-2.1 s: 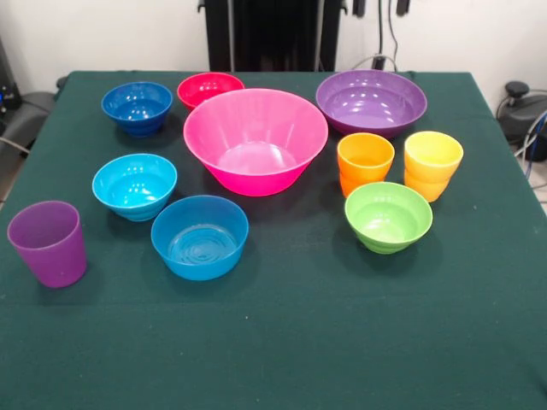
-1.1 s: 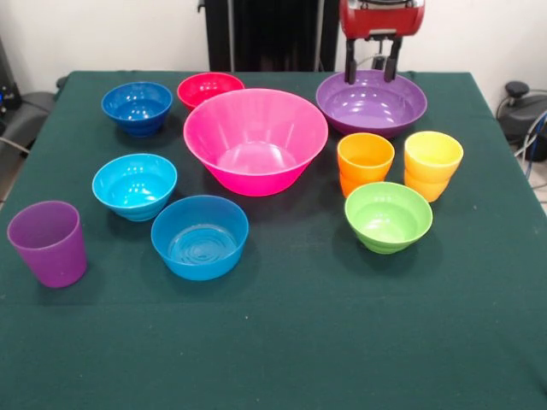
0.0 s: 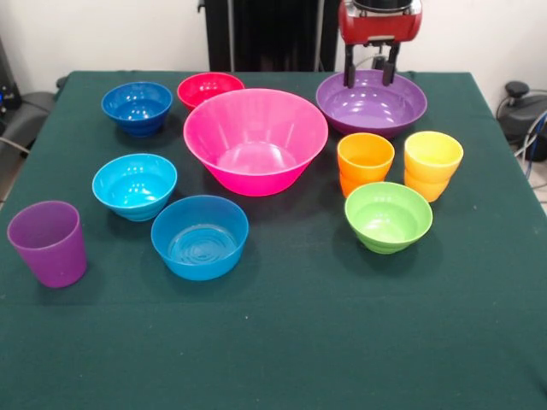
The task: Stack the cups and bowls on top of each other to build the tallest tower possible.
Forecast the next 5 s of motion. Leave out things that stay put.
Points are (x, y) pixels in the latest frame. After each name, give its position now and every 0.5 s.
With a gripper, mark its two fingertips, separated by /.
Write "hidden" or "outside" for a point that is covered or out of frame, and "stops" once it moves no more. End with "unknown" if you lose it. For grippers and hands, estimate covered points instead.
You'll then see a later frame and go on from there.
gripper: (385, 85)/(357, 87) (387, 89)/(359, 91) (372, 98)/(344, 100) (379, 98)/(352, 100) (395, 93)/(367, 96) (406, 89)/(378, 92) (419, 87)/(390, 91) (435, 84)/(407, 88) (436, 87)/(408, 90) (432, 92)/(405, 95) (429, 93)/(402, 96)

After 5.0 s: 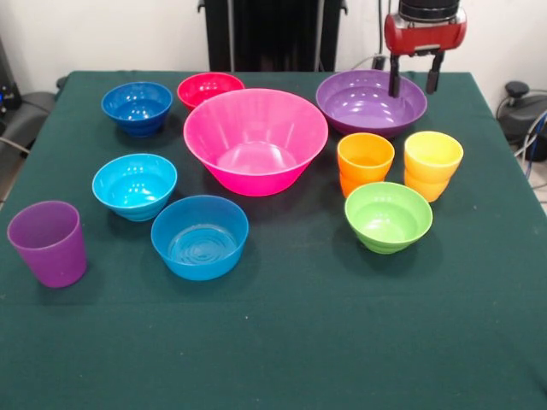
gripper: (429, 93)/(402, 96) (432, 92)/(406, 95) (439, 92)/(412, 95) (436, 97)/(410, 100) (427, 105)/(402, 108) (420, 107)/(394, 109) (421, 106)/(395, 108) (422, 106)/(396, 108) (435, 100)/(408, 102) (446, 98)/(420, 100) (442, 102)/(416, 105)

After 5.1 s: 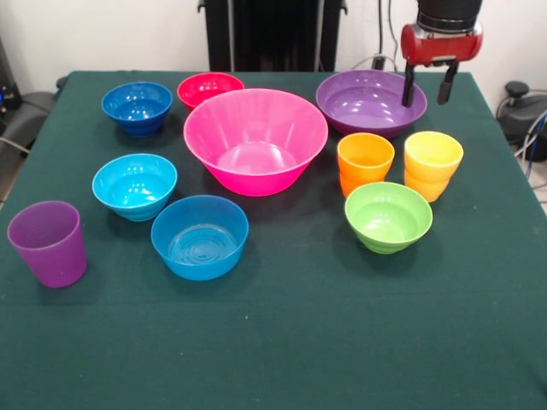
gripper: (441, 103)/(416, 105) (439, 105)/(413, 107) (438, 101)/(412, 103) (436, 98)/(410, 100) (438, 99)/(414, 101) (439, 102)/(415, 104) (435, 104)/(412, 105) (431, 105)/(408, 107) stops

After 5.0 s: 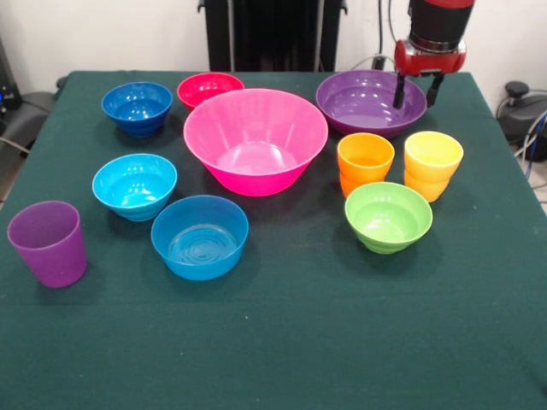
purple bowl: (371, 103) (371, 103) (371, 103) (370, 103) (363, 104) (361, 104) (361, 104) (361, 105) (365, 105) (375, 106) (382, 104)
gripper: (427, 107)/(405, 108) (427, 107)/(404, 108) (423, 107)/(400, 108) (418, 107)/(395, 108) (411, 107)/(403, 108) (410, 107)/(406, 107) (410, 108)/(406, 108) (410, 107)/(406, 107) (417, 105)/(413, 105) (427, 97)/(427, 97) (435, 93)/(435, 93)

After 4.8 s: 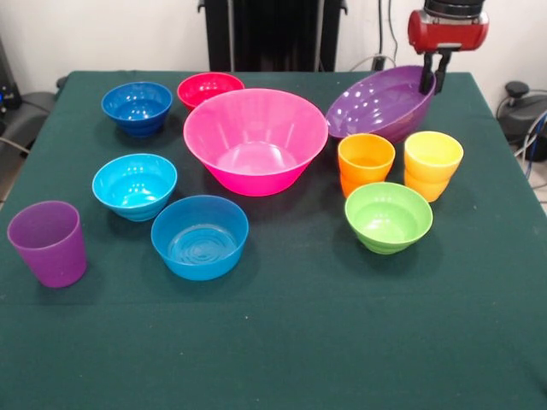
purple bowl: (380, 105) (385, 103) (386, 98) (388, 84) (390, 71) (395, 57) (397, 41) (384, 31) (383, 39) (376, 48) (350, 47)
gripper: (435, 93)/(435, 93) (438, 91)/(438, 91) (441, 81)/(441, 81) (444, 62)/(444, 62) (446, 49)/(446, 49) (454, 35)/(454, 35) (452, 15)/(452, 15) (437, 12)/(437, 12) (445, 24)/(445, 24) (431, 29)/(431, 29) (409, 31)/(409, 31)

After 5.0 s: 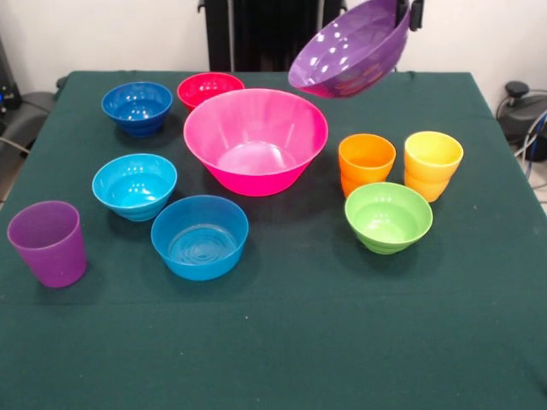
purple bowl: (350, 47) (345, 54) (343, 62) (323, 69) (300, 77) (290, 86) (283, 94) (266, 97) (244, 99) (236, 101) (250, 108)
gripper: (412, 30)/(412, 30) (408, 36)/(408, 36) (405, 44)/(405, 44) (384, 51)/(384, 51) (358, 60)/(358, 60) (346, 69)/(346, 69) (339, 76)/(339, 76) (321, 79)/(321, 79) (294, 79)/(294, 79) (287, 82)/(287, 82) (299, 88)/(299, 88)

